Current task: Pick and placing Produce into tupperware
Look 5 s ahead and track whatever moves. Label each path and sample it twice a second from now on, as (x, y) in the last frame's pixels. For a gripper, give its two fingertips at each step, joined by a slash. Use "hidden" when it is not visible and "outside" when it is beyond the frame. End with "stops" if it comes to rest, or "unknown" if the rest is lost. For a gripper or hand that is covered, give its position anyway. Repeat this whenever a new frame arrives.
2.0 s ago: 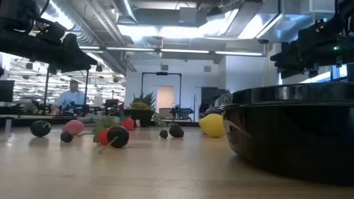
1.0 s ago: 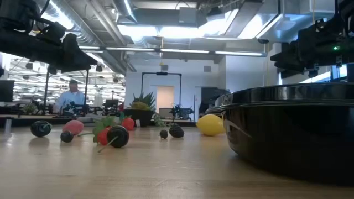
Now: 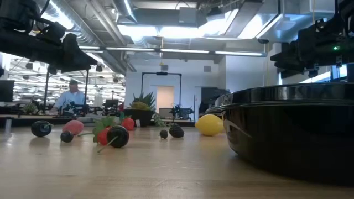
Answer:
robot's right gripper: (270, 60)/(274, 65) (270, 56)/(274, 64) (270, 57)/(274, 65) (269, 56)/(273, 64) (269, 33)/(269, 43) (249, 7)/(248, 15) (228, 8)/(227, 15) (218, 22)/(219, 31) (216, 23)/(217, 32) (213, 16)/(215, 31) (211, 48)/(209, 58)

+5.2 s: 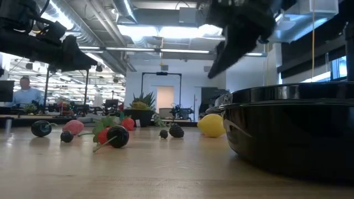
yellow lemon: (212, 125) (213, 125) (213, 125) (218, 109) (255, 76) (326, 53) (353, 66) hidden hidden hidden hidden
robot's right gripper: (214, 74)/(208, 79) (215, 127)/(209, 122) (216, 136)/(210, 131) (212, 133)/(208, 129) (240, 77)/(244, 84) (334, 44)/(347, 59) outside outside outside (305, 48)/(309, 55) (269, 68)/(279, 69)

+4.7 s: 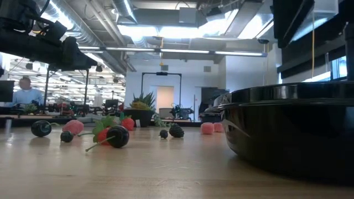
red cherry: hidden hidden hidden hidden hidden hidden (244, 56) (275, 54) hidden hidden hidden
robot's right gripper: (278, 40)/(282, 49) (273, 92)/(281, 88) (286, 125)/(291, 120) (285, 141)/(289, 137) (288, 142)/(290, 141) (257, 117)/(259, 117) (239, 53)/(241, 60) (285, 75)/(282, 82) (311, 114)/(306, 116) (284, 73)/(277, 87) (224, 57)/(228, 56)

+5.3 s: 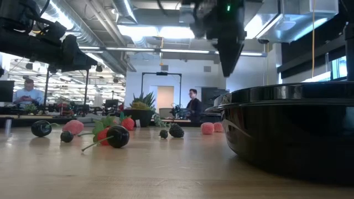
robot's right gripper: (226, 77)/(230, 74) (243, 98)/(249, 97) (264, 116)/(276, 113) (252, 121)/(268, 122) (258, 133)/(273, 134) (259, 134)/(268, 134) (260, 133)/(265, 133) (257, 75)/(263, 79) outside outside outside

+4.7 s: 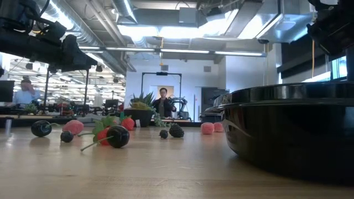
robot's right gripper: outside outside (267, 73)/(284, 80) (254, 97)/(267, 99) (256, 115)/(267, 113) (257, 113)/(265, 112) (266, 114)/(262, 112) (261, 114)/(255, 111) (260, 114)/(254, 111) (268, 115)/(258, 111) (277, 126)/(262, 119)

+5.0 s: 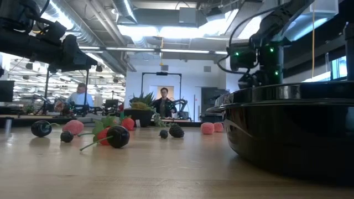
robot's right gripper: (277, 126)/(262, 119) (273, 133)/(259, 124) (269, 131)/(261, 126) (264, 123)/(262, 120) (231, 43)/(234, 57) (274, 33)/(274, 54) (313, 125)/(306, 130) outside/(335, 132) (318, 56)/(314, 93) (194, 44)/(208, 60) (195, 105)/(209, 109)

